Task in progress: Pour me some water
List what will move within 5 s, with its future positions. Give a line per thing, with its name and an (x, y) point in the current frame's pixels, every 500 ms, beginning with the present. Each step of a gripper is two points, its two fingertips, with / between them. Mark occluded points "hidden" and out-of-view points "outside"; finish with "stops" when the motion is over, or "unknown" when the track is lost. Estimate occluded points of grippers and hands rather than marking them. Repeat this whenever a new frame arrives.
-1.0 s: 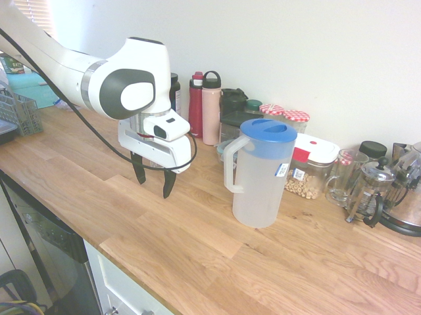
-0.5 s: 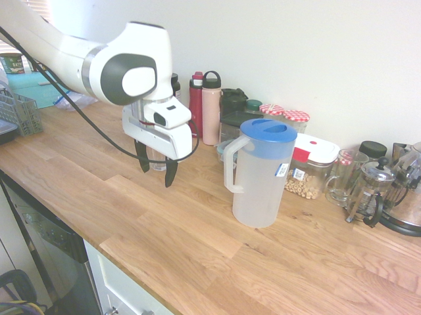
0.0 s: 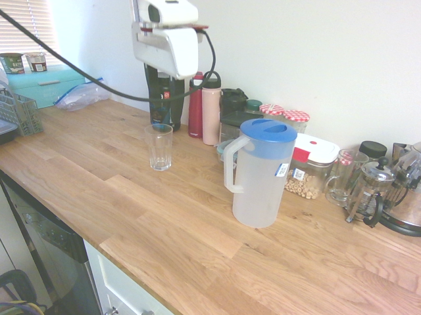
translucent pitcher with blue lid: (261, 173) (261, 173) (261, 173) (261, 173) (261, 173) (261, 173) (261, 172) (261, 172) (258, 168) (233, 151) (188, 139)
gripper: (178, 120)/(160, 108) (206, 115)/(184, 100) (238, 159)/(215, 141) (244, 167)/(221, 150) (245, 171)/(222, 154) (246, 172)/(228, 159) (244, 168)/(233, 161) (240, 164)/(237, 162) (239, 160)/(236, 159) (218, 134)/(214, 132) (178, 129)/(174, 128)

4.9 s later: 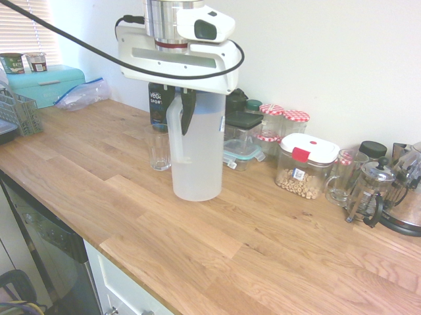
translucent pitcher with blue lid: (197, 142) (166, 133) (167, 133) (168, 134) (168, 135) (173, 137) (177, 137) (185, 137) (206, 148) (227, 156) (255, 151)
gripper: (187, 129)/(183, 128) (164, 121)/(160, 121) (167, 117)/(163, 117) (167, 112)/(163, 112) (162, 108)/(159, 109) (165, 108)/(162, 110) (170, 109)/(166, 110) (171, 101)/(168, 102) (197, 111)/(194, 112) (214, 140)/(210, 139) (235, 140)/(232, 139)

